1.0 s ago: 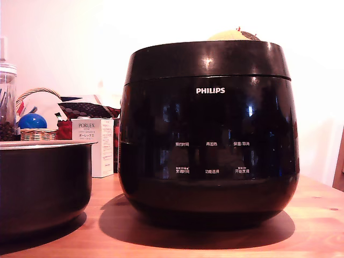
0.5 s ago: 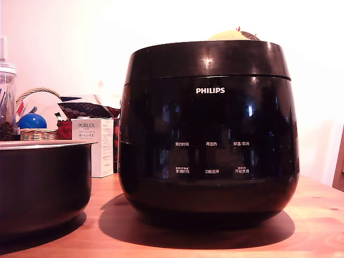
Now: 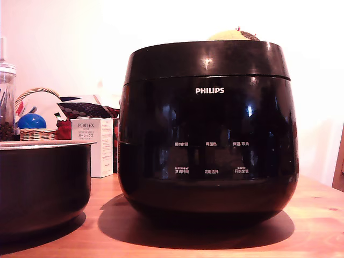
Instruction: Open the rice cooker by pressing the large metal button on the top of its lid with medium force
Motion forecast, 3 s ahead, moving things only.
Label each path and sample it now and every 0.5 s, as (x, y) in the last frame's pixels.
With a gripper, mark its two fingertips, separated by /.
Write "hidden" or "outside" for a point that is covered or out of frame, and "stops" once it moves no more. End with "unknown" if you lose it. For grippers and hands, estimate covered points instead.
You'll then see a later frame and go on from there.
black robot gripper: outside outside outside (202, 32)/(204, 27) (208, 45)/(210, 42) (207, 50)/(209, 47) (220, 51)/(222, 48)

